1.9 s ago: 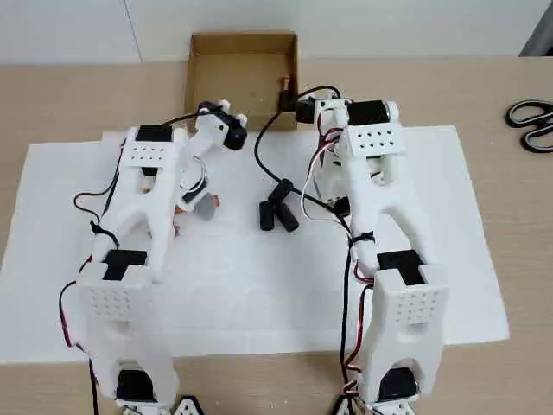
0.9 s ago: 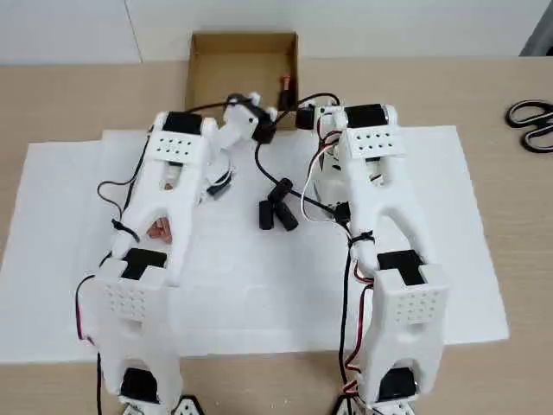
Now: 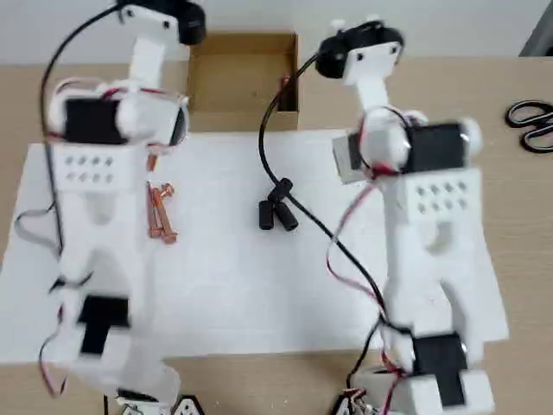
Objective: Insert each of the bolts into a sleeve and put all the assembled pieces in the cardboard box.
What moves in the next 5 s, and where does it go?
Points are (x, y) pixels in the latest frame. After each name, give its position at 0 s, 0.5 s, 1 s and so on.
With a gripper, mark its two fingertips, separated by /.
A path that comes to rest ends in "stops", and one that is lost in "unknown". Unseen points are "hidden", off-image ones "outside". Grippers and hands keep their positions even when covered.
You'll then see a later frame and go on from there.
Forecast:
copper bolt: (159, 140) (175, 147) (200, 149) (213, 156) (252, 149) (287, 172) (285, 175) (296, 182) (291, 188) (291, 191) (291, 196)
black sleeve: hidden (369, 194) (348, 214) hidden (312, 233) (296, 238) (296, 238) (296, 238) hidden hidden hidden
left gripper: (159, 124)/(173, 126) (168, 145)/(183, 147) (190, 145)/(208, 146) (203, 154)/(221, 156) (245, 147)/(262, 145) (278, 170)/(296, 172) (277, 173)/(295, 175) (289, 180)/(306, 182) (284, 185)/(302, 188) (283, 189)/(300, 192) (283, 194)/(301, 197)
right gripper: (354, 173)/(375, 167) (359, 201)/(380, 193) (337, 220)/(359, 213) (316, 239)/(336, 230) (302, 239)/(321, 230) (286, 243)/(305, 233) stops

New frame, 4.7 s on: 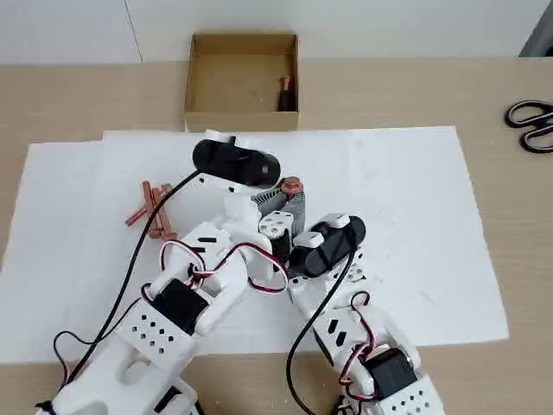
copper bolt: (291, 192) (291, 199) (290, 213) (288, 216) (289, 227) (293, 236) (293, 236) hidden hidden hidden hidden
left gripper: (283, 189)/(301, 193) (283, 197)/(301, 201) (282, 212)/(300, 215) (280, 215)/(298, 219) (280, 226)/(297, 231) (278, 227)/(304, 237) (228, 191)/(265, 192) (189, 199)/(225, 195) (150, 207)/(184, 198) (111, 214)/(143, 201) (111, 216)/(145, 203)
right gripper: (285, 244)/(304, 234) (284, 244)/(303, 234) (284, 244)/(303, 234) (283, 244)/(302, 234) (283, 245)/(302, 235) (284, 245)/(303, 235) (284, 245)/(303, 235) (279, 181)/(298, 172) (274, 117)/(293, 110) (270, 54)/(288, 47) (257, 76)/(274, 70)

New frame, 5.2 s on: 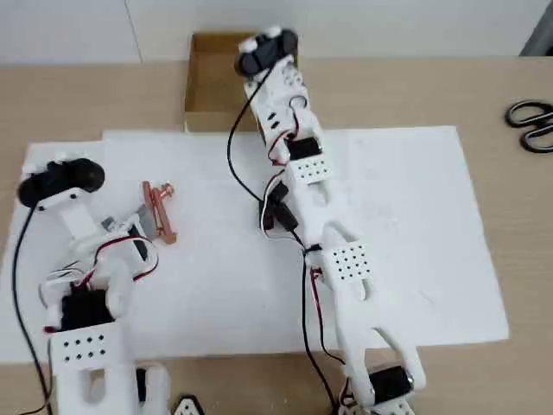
black sleeve: (286, 217) (286, 217) (286, 217) (286, 217) (286, 217) (286, 217) (286, 217) (286, 217) (285, 217) (285, 218) (308, 211)
right gripper: (251, 86)/(269, 79) (255, 78)/(282, 68) (261, 55)/(299, 42) (286, 23)/(336, 5) (297, 58)/(354, 33) (298, 142)/(345, 121) (287, 189)/(322, 172) (280, 207)/(308, 192) (278, 212)/(301, 200) (276, 217)/(294, 207) (299, 211)/(315, 202)

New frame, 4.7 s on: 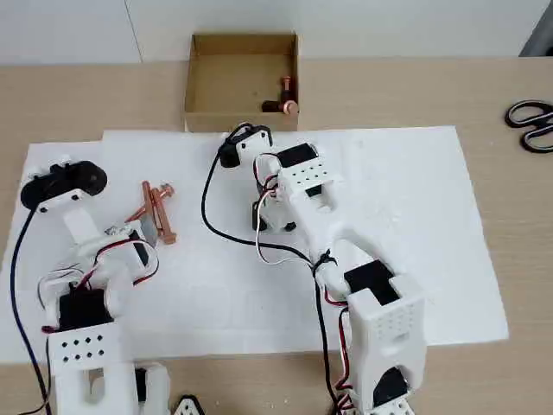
copper bolt: (149, 205) (149, 205) (149, 205) (149, 205) (149, 205) (151, 205) (157, 210) (166, 217) (162, 214) (159, 210) (164, 210)
copper bolt: (150, 210) (150, 210) (150, 210) (150, 210) (152, 210) (156, 210) (169, 213) (191, 215) stops
copper bolt: (163, 216) (163, 216) (163, 216) (163, 216) (164, 216) (167, 217) (185, 220) (216, 222) stops
black sleeve: (284, 218) (325, 206) (342, 209) stops
left gripper: (115, 227)/(149, 214) (101, 209)/(140, 203) (108, 177)/(146, 177) (103, 190)/(136, 194) (103, 204)/(135, 210) (115, 203)/(147, 209) (129, 206)/(159, 213) (151, 210)/(178, 217) (156, 203)/(175, 208) stops
right gripper: (275, 219)/(291, 210) (315, 206)/(332, 197) (331, 209)/(348, 200) (334, 210)/(350, 201) stops

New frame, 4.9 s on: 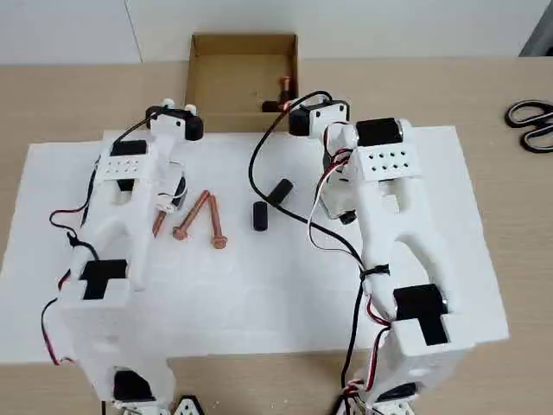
copper bolt: (164, 212) (162, 205) (159, 198) (160, 206) (160, 209) (159, 208) (158, 203) (156, 197) (188, 152) (196, 142) (226, 149)
black sleeve: (344, 210) hidden hidden hidden hidden hidden hidden (373, 183) (350, 204) (296, 220) (281, 228)
left gripper: (160, 203)/(176, 209) (158, 198)/(174, 204) (156, 192)/(172, 198) (156, 201)/(170, 207) (155, 204)/(169, 211) (154, 203)/(168, 208) (153, 193)/(168, 198) (152, 183)/(168, 187) (180, 153)/(199, 153) (187, 144)/(208, 141) (218, 151)/(238, 147)
right gripper: (334, 210)/(350, 201) (343, 203)/(361, 195) (352, 196)/(372, 188) (353, 195)/(372, 188) (353, 195)/(372, 188) (354, 195)/(374, 187) (357, 193)/(380, 185) (361, 192)/(385, 183) (339, 211)/(360, 202) (290, 229)/(309, 218) (270, 232)/(290, 223)

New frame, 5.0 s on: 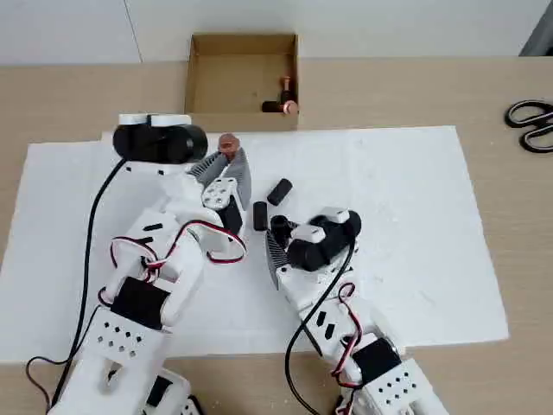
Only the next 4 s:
copper bolt: (228, 150) (246, 160) (255, 173) (257, 186) (265, 208) (269, 216) (278, 200) (295, 149) (312, 98)
left gripper: (220, 151)/(240, 148) (239, 162)/(258, 160) (247, 175)/(267, 174) (249, 188)/(269, 188) (257, 210)/(276, 211) (246, 205)/(282, 207) (220, 191)/(276, 192) (199, 196)/(256, 199) (178, 202)/(235, 206)
right gripper: (269, 233)/(289, 223) (261, 231)/(282, 220) (261, 231)/(282, 220) (260, 231)/(281, 220) (260, 231)/(281, 220) (260, 231)/(281, 220) (268, 211)/(288, 201) (284, 162)/(305, 152) (301, 112)/(322, 103)

